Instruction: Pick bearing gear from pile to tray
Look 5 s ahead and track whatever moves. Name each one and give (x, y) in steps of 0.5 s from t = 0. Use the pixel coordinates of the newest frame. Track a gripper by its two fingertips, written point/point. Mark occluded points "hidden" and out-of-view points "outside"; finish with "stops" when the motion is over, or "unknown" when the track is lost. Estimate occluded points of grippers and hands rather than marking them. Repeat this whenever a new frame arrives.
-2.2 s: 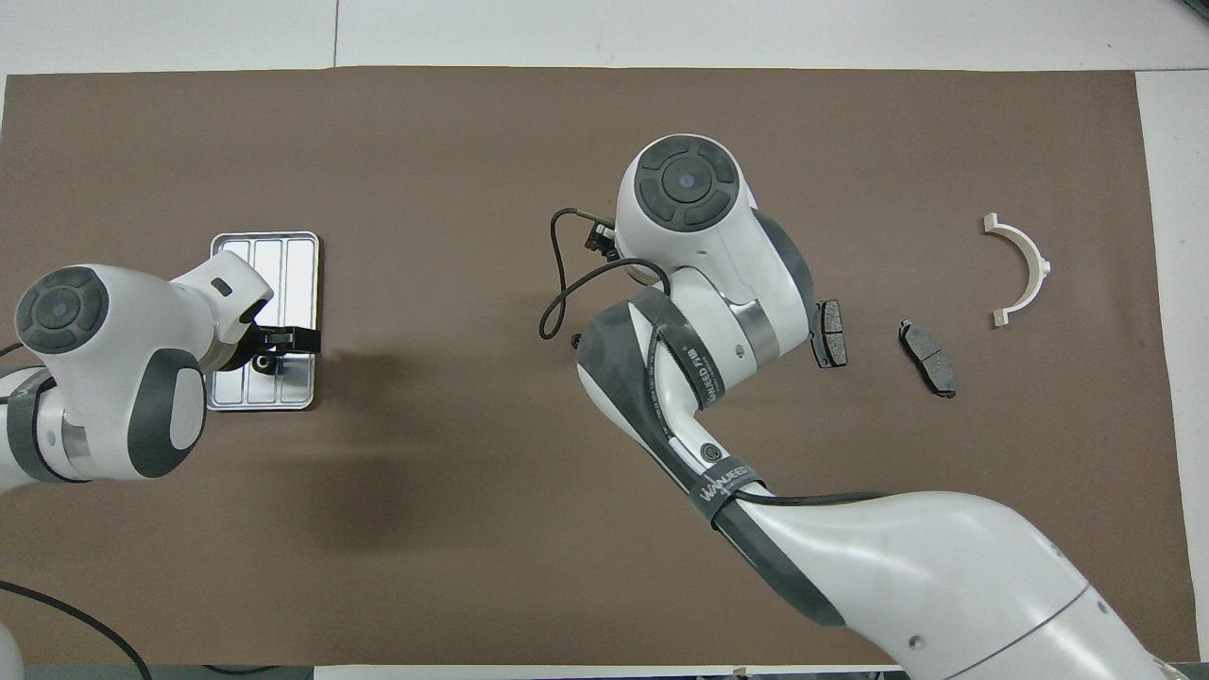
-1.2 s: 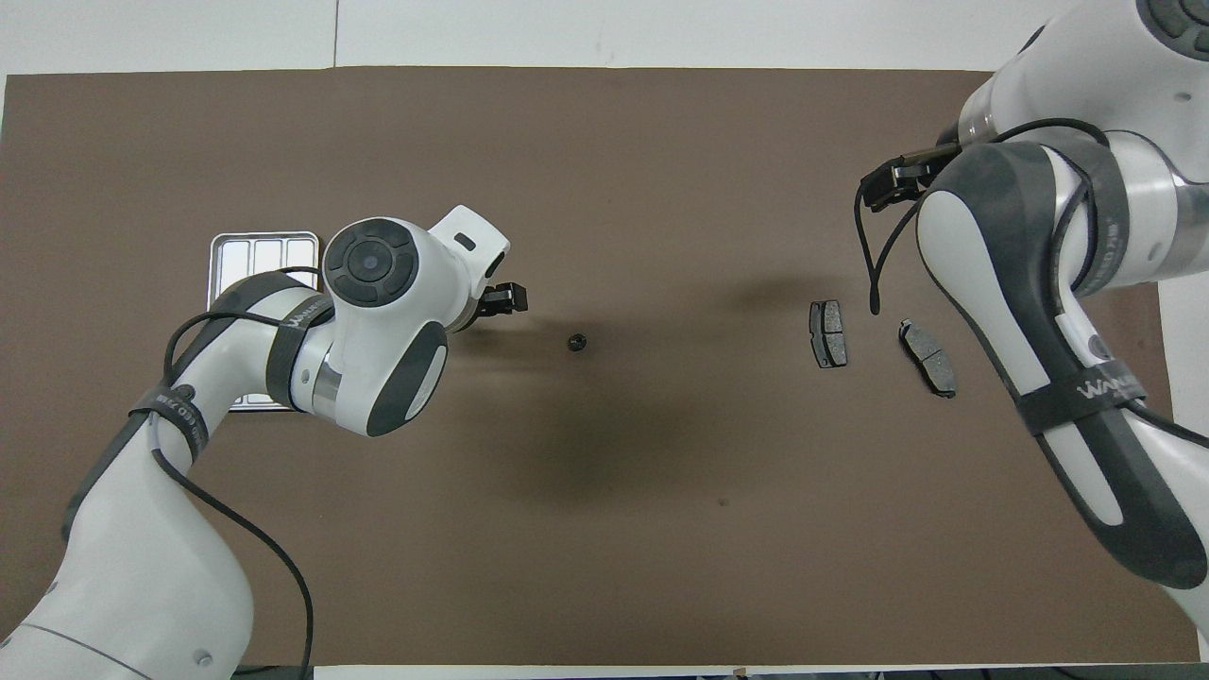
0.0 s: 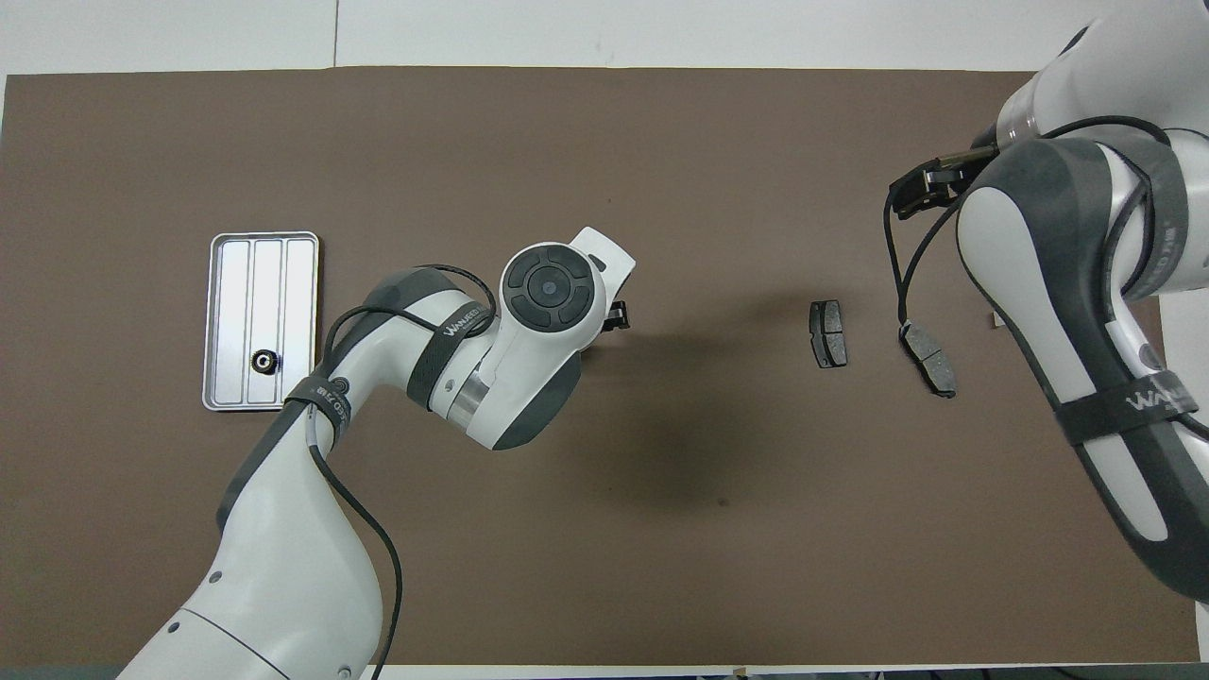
robot's left gripper: (599, 322)/(533, 331) (603, 333)/(540, 341) (603, 332)/(540, 340) (601, 329)/(538, 337) (596, 323)/(531, 332) (602, 319)/(537, 328) (605, 320)/(541, 328) (605, 327)/(541, 335) (604, 329)/(540, 337) (601, 331)/(543, 338) (586, 335)/(561, 338)
robot's right gripper: (987, 199)/(903, 210) (1017, 201)/(929, 211) (1094, 255)/(991, 267) (1103, 273)/(998, 285) (1104, 313)/(1000, 324) (1105, 313)/(1001, 324) (1107, 310)/(1003, 321) (1102, 309)/(998, 321) (1099, 309)/(995, 322) (1098, 302)/(994, 315) (1107, 295)/(1003, 306)

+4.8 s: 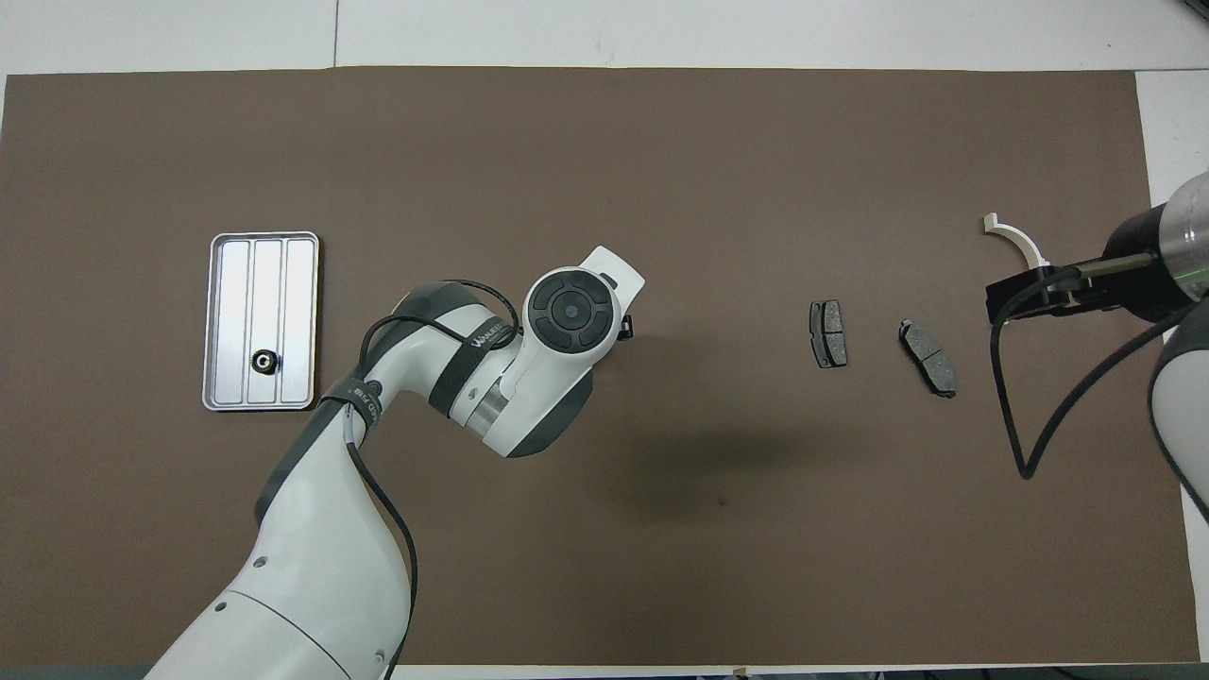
small black bearing gear: hidden hidden (365, 242) (151, 237) (177, 245) (230, 256) (256, 269) (262, 281) (268, 289) stops
robot's left gripper: (597, 334)/(545, 340) (578, 333)/(562, 335) (439, 247)/(420, 251) (124, 227)/(103, 229) (196, 241)/(179, 243) (241, 244)/(224, 246) (261, 266)/(245, 268) (263, 275)/(247, 277) (274, 281)/(257, 283) (273, 282)/(256, 284) (282, 276)/(228, 281)

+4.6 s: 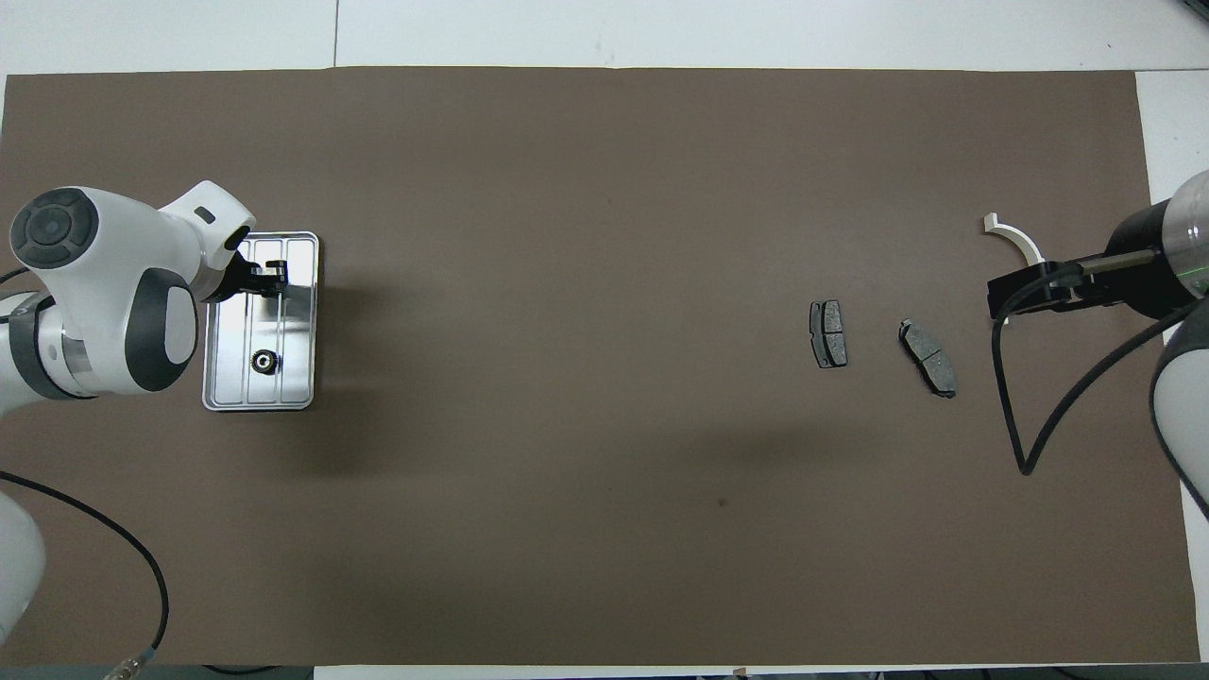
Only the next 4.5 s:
robot's left gripper: (272, 282)/(256, 283) (277, 269)/(212, 275) (126, 215)/(37, 230) (28, 335)/outside (91, 343)/outside (66, 336)/outside (77, 336)/outside (79, 337)/outside (99, 335)/outside (104, 335)/(4, 346)

